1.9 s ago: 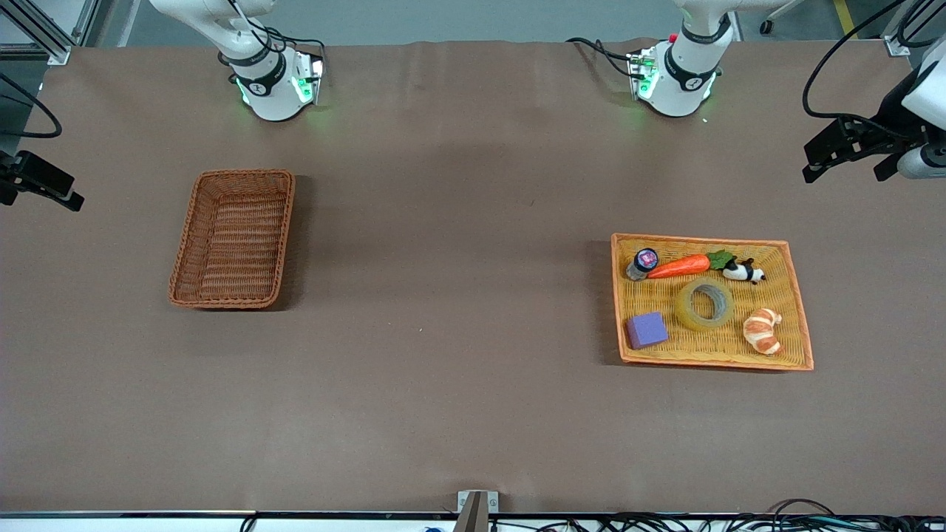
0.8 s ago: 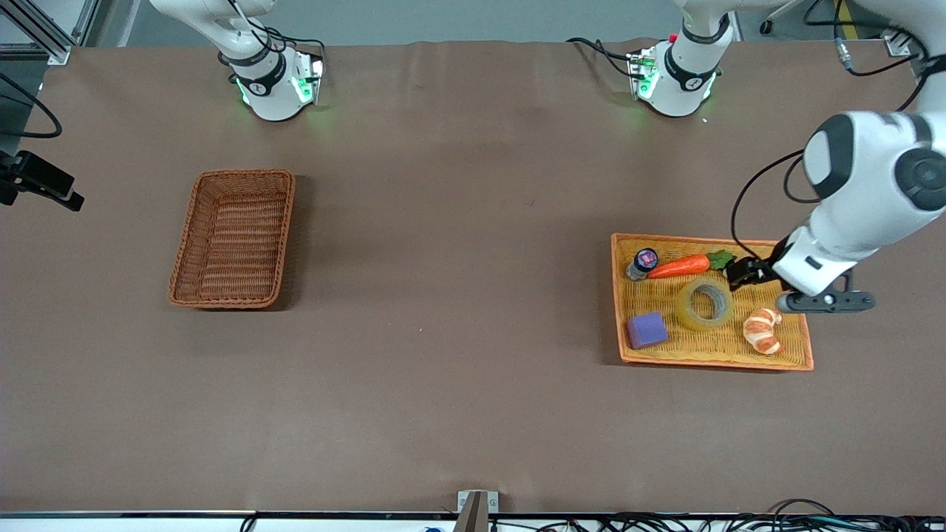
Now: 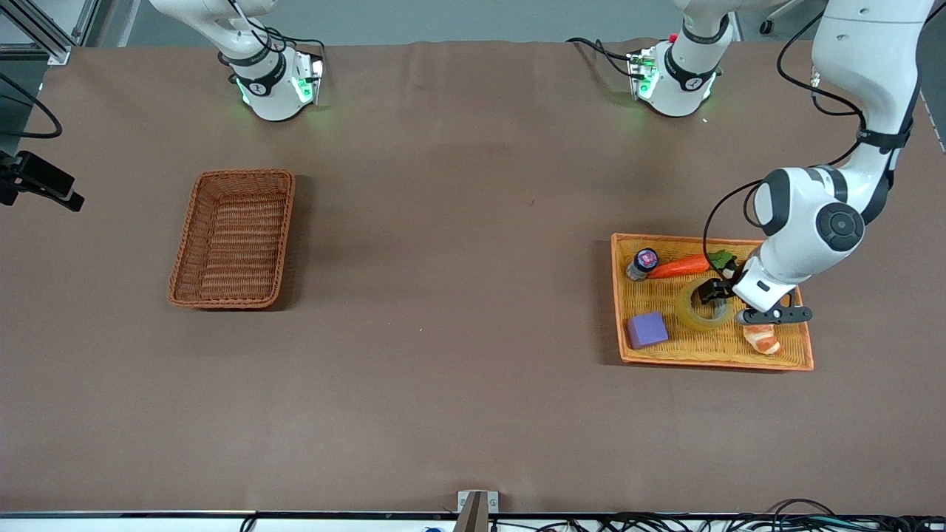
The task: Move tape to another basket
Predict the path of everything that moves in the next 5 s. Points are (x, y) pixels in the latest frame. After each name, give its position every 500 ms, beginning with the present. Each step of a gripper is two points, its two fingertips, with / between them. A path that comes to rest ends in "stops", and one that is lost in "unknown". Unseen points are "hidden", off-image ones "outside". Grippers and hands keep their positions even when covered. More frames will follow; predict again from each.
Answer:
yellowish tape roll: (705, 304) (705, 304) (707, 304) (654, 291) (544, 276) (470, 270) stops
robot's left gripper: (704, 301)/(741, 299) (704, 304)/(725, 303) (717, 308)/(726, 308) (689, 291)/(700, 291) (559, 272)/(568, 270) (478, 263)/(486, 260) (468, 269)/(483, 264) (508, 318)/(551, 304) (687, 320)/(743, 306) (786, 245)/(854, 238) (813, 204)/(879, 202)
robot's right gripper: (17, 199)/(78, 205) (17, 199)/(78, 205) (17, 199)/(78, 205) (17, 200)/(78, 205) (19, 202)/(81, 207) (22, 206)/(84, 208) (24, 207)/(86, 209) (128, 226)/(187, 218) (309, 264)/(357, 259) (401, 270)/(442, 265) (425, 266)/(463, 260)

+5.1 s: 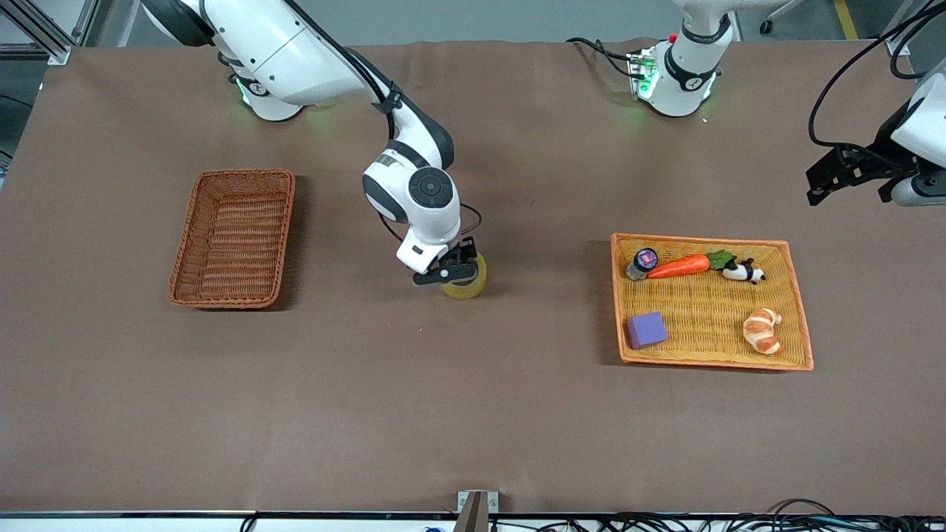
yellowish tape roll: (463, 272) (462, 272) (445, 274) (320, 254) (235, 231) (219, 222) (233, 228) (243, 232) stops
robot's right gripper: (424, 268)/(461, 262) (432, 276)/(452, 273) (420, 279)/(429, 279) (286, 253)/(298, 254) (191, 237)/(202, 236) (196, 230)/(205, 229) (210, 237)/(219, 236) (219, 238)/(232, 236) (174, 245)/(215, 239) (71, 225)/(127, 222) (33, 192)/(91, 202)

